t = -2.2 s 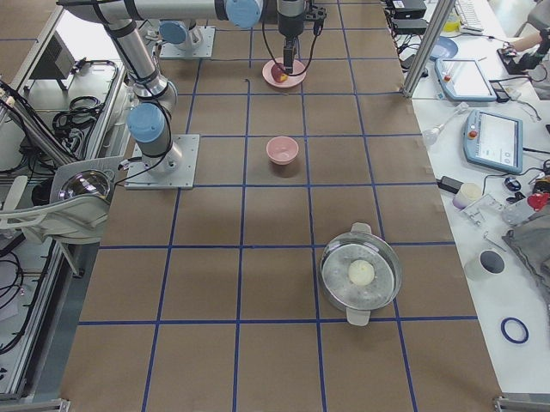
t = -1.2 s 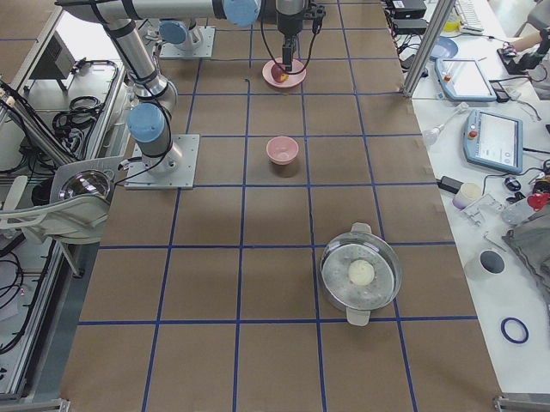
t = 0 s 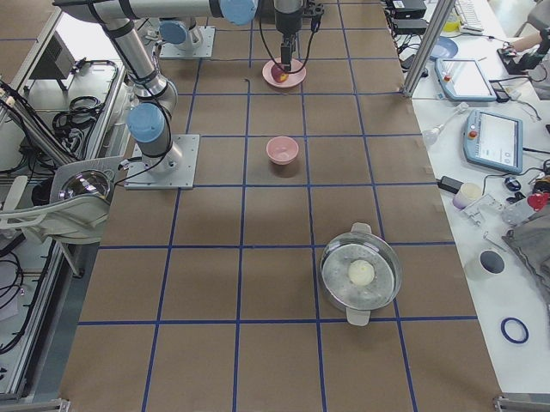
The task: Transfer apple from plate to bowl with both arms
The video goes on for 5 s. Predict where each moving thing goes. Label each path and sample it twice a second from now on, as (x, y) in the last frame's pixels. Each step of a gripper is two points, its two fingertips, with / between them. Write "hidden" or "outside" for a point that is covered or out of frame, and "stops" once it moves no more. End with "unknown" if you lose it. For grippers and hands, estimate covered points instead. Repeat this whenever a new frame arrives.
red-yellow apple: (279, 74) (279, 74) (279, 74) (279, 74) (280, 74) (282, 72) (284, 70) (287, 67) (302, 49) stops
small pink bowl: (282, 150) (282, 150) (282, 150) (282, 150) (282, 150) (282, 150) (282, 150) (282, 150) (282, 150) (284, 139) (284, 125)
left gripper: (286, 70)/(286, 64) (287, 72)/(287, 67) (287, 74)/(287, 69) (288, 84)/(288, 79) (289, 117)/(290, 111) (286, 135)/(288, 129) (284, 153)/(285, 147) (281, 170)/(283, 163) (284, 173)/(284, 167) (286, 161)/(286, 156) (286, 147)/(287, 143)
right gripper: outside outside outside outside (286, 66)/(280, 59) (288, 68)/(282, 62) (290, 71)/(283, 64) (292, 71)/(286, 65) (306, 54)/(300, 47) stops

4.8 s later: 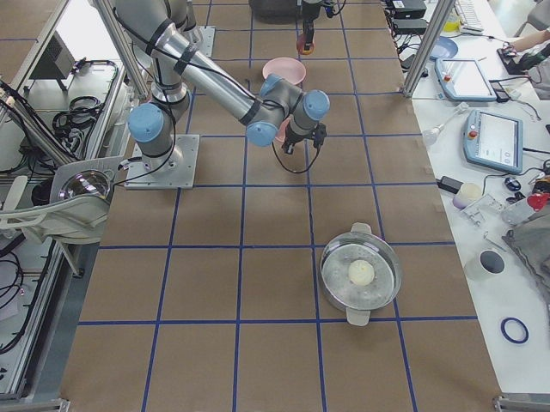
red-yellow apple: (305, 45) (303, 47) (302, 49) hidden hidden hidden (272, 99) (276, 104) stops
small pink bowl: (285, 130) (282, 115) (278, 100) (278, 104) stops
left gripper: (287, 153)/(288, 148) (283, 135)/(284, 130) (280, 118)/(281, 113) (281, 118)/(282, 113) (287, 120)/(288, 115) (296, 123)/(297, 117) (296, 117)/(297, 111) (298, 113)/(299, 107) (301, 107)/(302, 101) (305, 100)/(306, 94) (305, 89)/(305, 83)
right gripper: (308, 50)/(303, 43) (306, 52)/(302, 45) (305, 53)/(300, 47) (299, 57)/(294, 50) (291, 69)/(286, 62) (283, 85)/(277, 78) (277, 101)/(272, 94) (279, 108)/(274, 101) (286, 93)/(281, 86) (294, 73)/(289, 66) (303, 60)/(299, 53)

